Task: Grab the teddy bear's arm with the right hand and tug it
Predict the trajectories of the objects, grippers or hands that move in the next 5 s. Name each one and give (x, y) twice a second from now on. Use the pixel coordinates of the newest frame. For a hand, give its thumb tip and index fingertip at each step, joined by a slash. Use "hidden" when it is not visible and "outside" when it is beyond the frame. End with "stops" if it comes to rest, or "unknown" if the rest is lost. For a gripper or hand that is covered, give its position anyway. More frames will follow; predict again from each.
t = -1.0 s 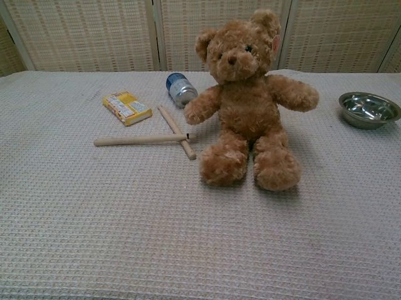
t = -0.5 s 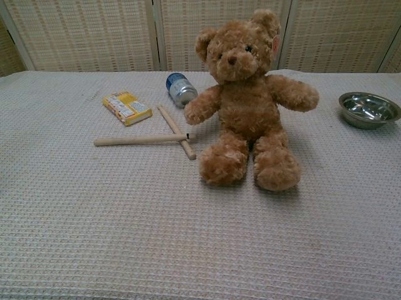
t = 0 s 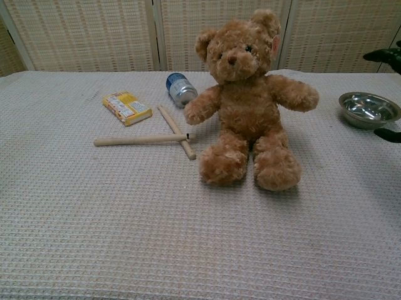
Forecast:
brown teddy bear: (249, 105) (249, 105) (249, 105) (249, 105) (250, 105) (252, 104) (254, 104) (258, 105) (260, 105) stops
right robot hand: (375, 131)/(363, 57) (317, 129)/(304, 76) (301, 123)/(289, 77) (294, 113)/(287, 79) (296, 108)/(292, 82) (300, 104)/(296, 81) (301, 101)/(297, 79) (301, 108)/(298, 86) (305, 101)/(302, 80) (306, 103)/(303, 82) (307, 100)/(304, 79)

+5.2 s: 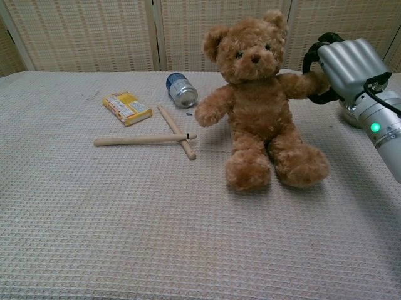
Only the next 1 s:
right robot hand: (308, 95)/(305, 74) (305, 106)/(297, 77) (320, 132)/(311, 76)

